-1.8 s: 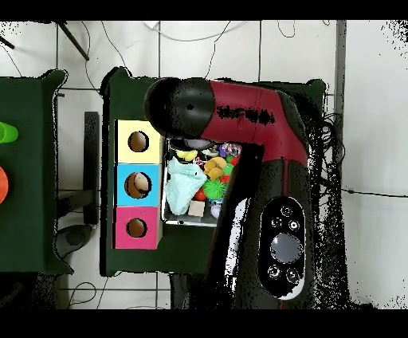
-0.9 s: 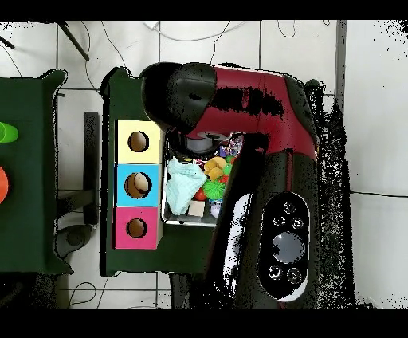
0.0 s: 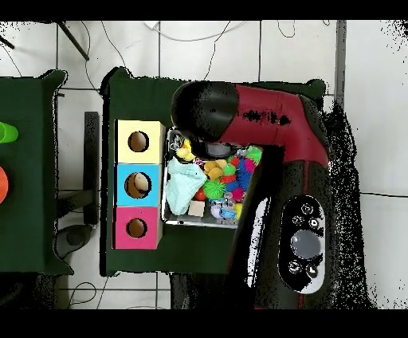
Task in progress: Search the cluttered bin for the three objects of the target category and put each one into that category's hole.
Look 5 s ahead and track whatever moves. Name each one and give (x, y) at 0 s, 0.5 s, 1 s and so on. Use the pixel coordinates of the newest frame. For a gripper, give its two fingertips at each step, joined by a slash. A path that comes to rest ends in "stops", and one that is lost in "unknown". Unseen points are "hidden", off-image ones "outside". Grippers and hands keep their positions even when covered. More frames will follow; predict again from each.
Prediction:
gripper: (217, 143)/(234, 141) (222, 144)/(238, 142) (228, 145)/(243, 144) (228, 148)/(244, 147) (228, 150)/(242, 150) (229, 146)/(244, 145) (230, 137)/(245, 136) (227, 139)/(241, 138) (219, 140)/(233, 138) (215, 138)/(229, 137) (218, 134)/(231, 132)

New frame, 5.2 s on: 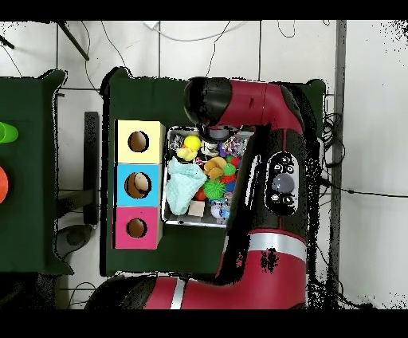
gripper: (218, 132)/(232, 130) (219, 128)/(232, 127) (217, 137)/(230, 135) (214, 150)/(227, 148) (213, 155)/(226, 153) (214, 156)/(227, 155) (217, 160)/(229, 158) (213, 166)/(225, 164) (212, 172)/(224, 170) (211, 170)/(223, 168) (210, 166)/(222, 163)

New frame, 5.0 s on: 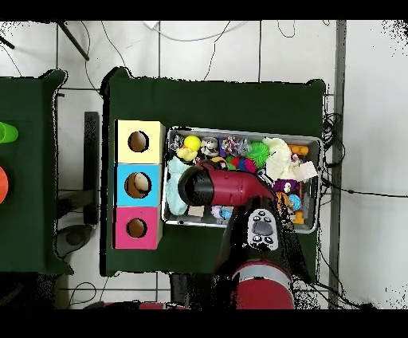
gripper: (210, 166)/(222, 163) (209, 166)/(221, 164) (208, 173)/(219, 171) (208, 175)/(219, 173) (208, 175)/(219, 173) (208, 175)/(219, 173) (209, 175)/(218, 173) (212, 175)/(214, 174) stops

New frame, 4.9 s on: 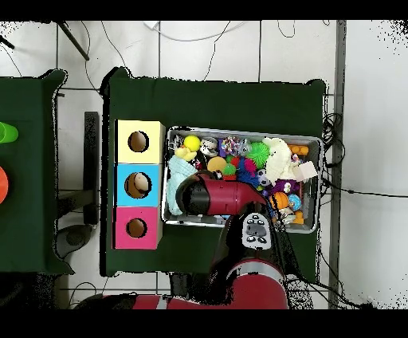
gripper: (212, 175)/(213, 174) (210, 173)/(212, 173) (213, 179)/(215, 179) (211, 181)/(213, 181) (200, 182)/(202, 181) (185, 184)/(187, 183) (176, 184)/(178, 183) (173, 180)/(175, 179) (164, 181)/(166, 180) (157, 181)/(159, 180) (155, 180)/(157, 180)

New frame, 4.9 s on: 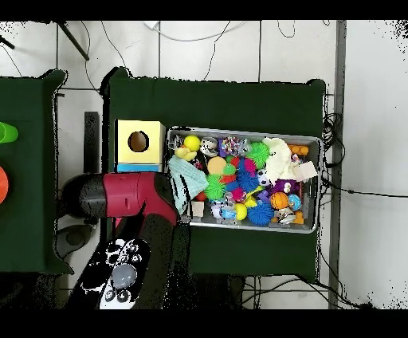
gripper: (156, 180)/(158, 180) (147, 183)/(149, 183) (135, 196)/(137, 195) (133, 210)/(135, 209) (138, 222)/(140, 222) (143, 232)/(145, 231) (146, 236)/(148, 236) (151, 235)/(153, 235) (154, 238)/(155, 238) (150, 239)/(152, 239) (146, 232)/(147, 231)

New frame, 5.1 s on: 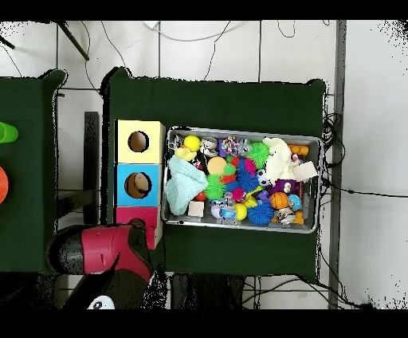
gripper: (145, 230)/(147, 229) (143, 223)/(145, 223) (145, 224)/(147, 224) (146, 226)/(148, 226) (145, 227)/(147, 226) (144, 227)/(146, 227) (146, 227)/(147, 226) (144, 225)/(145, 225) (142, 222)/(144, 222) stops

